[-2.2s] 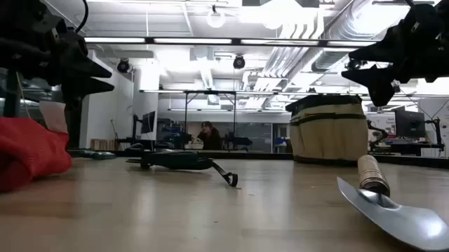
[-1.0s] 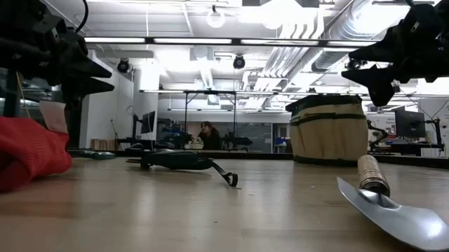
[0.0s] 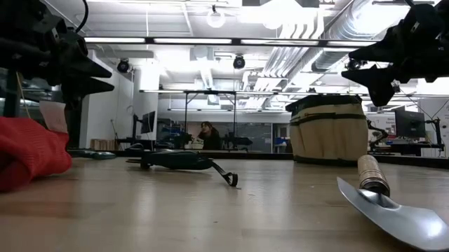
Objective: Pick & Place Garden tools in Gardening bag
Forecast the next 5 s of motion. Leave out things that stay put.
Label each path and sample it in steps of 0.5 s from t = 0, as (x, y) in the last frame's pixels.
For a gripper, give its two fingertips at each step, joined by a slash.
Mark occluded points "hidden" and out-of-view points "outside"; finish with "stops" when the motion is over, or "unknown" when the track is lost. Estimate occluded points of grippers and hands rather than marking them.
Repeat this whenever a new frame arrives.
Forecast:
robot's left gripper: (113, 91)/(111, 80) (116, 89)/(115, 78) (119, 83)/(119, 71) (119, 83)/(120, 70) (119, 87)/(120, 66) (114, 60)/(113, 32) (94, 62)/(106, 36) (56, 83)/(84, 63) (35, 107)/(79, 93) (5, 142)/(62, 131) outside/(43, 156)

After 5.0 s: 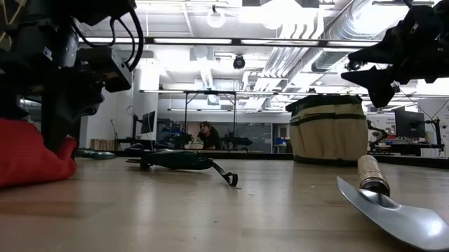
red gardening gloves: (29, 155) (33, 149) (71, 117) (212, 40) (235, 43) (257, 46) (252, 49) (248, 53) (248, 50) (250, 46) (254, 46)
robot's left gripper: outside/(42, 155) (21, 156)/(28, 154) (118, 120)/(121, 118) (223, 28)/(224, 26) (253, 16)/(254, 14) (254, 31)/(255, 30) (249, 36)/(250, 35) (249, 36)/(249, 34) (250, 30)/(250, 28) (250, 28)/(250, 27) (250, 34)/(250, 22)
robot's right gripper: (348, 60)/(342, 76) (348, 60)/(342, 76) (348, 60)/(342, 76) (350, 49)/(344, 71) (354, 39)/(347, 64) (335, 24)/(329, 45) (288, 26)/(287, 43) (258, 31)/(260, 54) (249, 45)/(256, 62) (251, 48)/(253, 54) (252, 50)/(252, 52)

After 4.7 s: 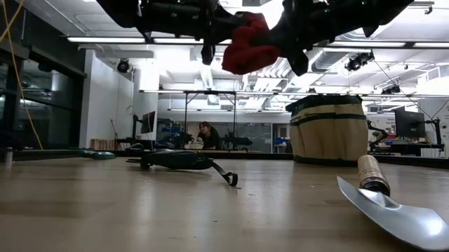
red gardening gloves: (250, 46) (257, 46) (272, 53) (292, 66) (313, 78) (324, 88) (326, 93) (326, 95) hidden hidden hidden
robot's left gripper: (250, 29)/(250, 26) (247, 39)/(249, 22) (213, 41)/(216, 24) (207, 38)/(210, 22) (203, 47)/(207, 30) (202, 49)/(206, 32) (200, 52)/(204, 35) (200, 53)/(203, 36) (200, 53)/(204, 36) (197, 56)/(201, 39) (187, 67)/(189, 51)
robot's right gripper: (251, 49)/(252, 51) (255, 51)/(255, 53) (287, 54)/(288, 56) (315, 60)/(317, 61) (324, 83)/(325, 83) (333, 92)/(335, 92) (333, 98)/(335, 98) (329, 97)/(339, 98) (327, 97)/(341, 98) (329, 80)/(343, 83) (332, 57)/(344, 65)

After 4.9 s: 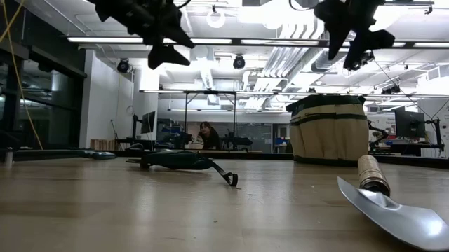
dark green pruning shears: (174, 160) (174, 160) (174, 160) (174, 160) (174, 160) (173, 160) (172, 161) (171, 161) (169, 159) (174, 150) (183, 138)
robot's left gripper: (190, 65)/(193, 49) (183, 60)/(176, 42) (173, 89)/(155, 79) (182, 130)/(159, 131) (182, 159)/(160, 167) (183, 161)/(164, 169) (177, 164)/(168, 167) (171, 172)/(161, 176) (166, 174)/(161, 176) (182, 154)/(178, 155) (191, 144)/(188, 145)
robot's right gripper: (331, 60)/(344, 67) (333, 51)/(344, 59) (329, 42)/(338, 52) (325, 35)/(333, 47) (322, 34)/(329, 45) (322, 33)/(329, 45) (321, 33)/(329, 45) (320, 32)/(327, 44) stops

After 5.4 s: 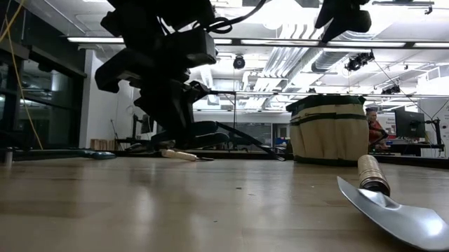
dark green pruning shears: (183, 138) (183, 138) (184, 137) (184, 137) (185, 136) (187, 135) (190, 133) (199, 127) (207, 115) (213, 81) (226, 58)
robot's left gripper: (192, 144)/(188, 144) (193, 143)/(189, 143) (194, 143)/(191, 143) (194, 143)/(191, 143) (196, 142)/(193, 142) (203, 138)/(200, 138) (206, 135)/(204, 134) (224, 122)/(223, 120) (233, 110)/(232, 108) (239, 66)/(238, 61) (253, 33)/(253, 28)
robot's right gripper: (317, 30)/(323, 42) (312, 36)/(315, 48) (307, 38)/(309, 52) (303, 43)/(305, 58) (316, 27)/(316, 47) (329, 14)/(327, 35) (333, 13)/(331, 34) (336, 18)/(334, 39) (338, 17)/(335, 38) (341, 19)/(337, 40) (345, 18)/(340, 40)

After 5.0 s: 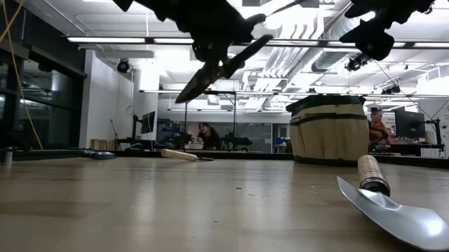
dark green pruning shears: (226, 58) (239, 27) (250, 1) (252, 1) (255, 0) (257, 0) (257, 0) (267, 1) (280, 13) (287, 37) (323, 57)
robot's left gripper: (253, 33)/(253, 28) outside outside outside outside outside outside outside outside outside (265, 6)/outside
robot's right gripper: (345, 18)/(340, 40) (347, 13)/(341, 36) outside/(330, 2) outside outside outside outside outside outside outside outside

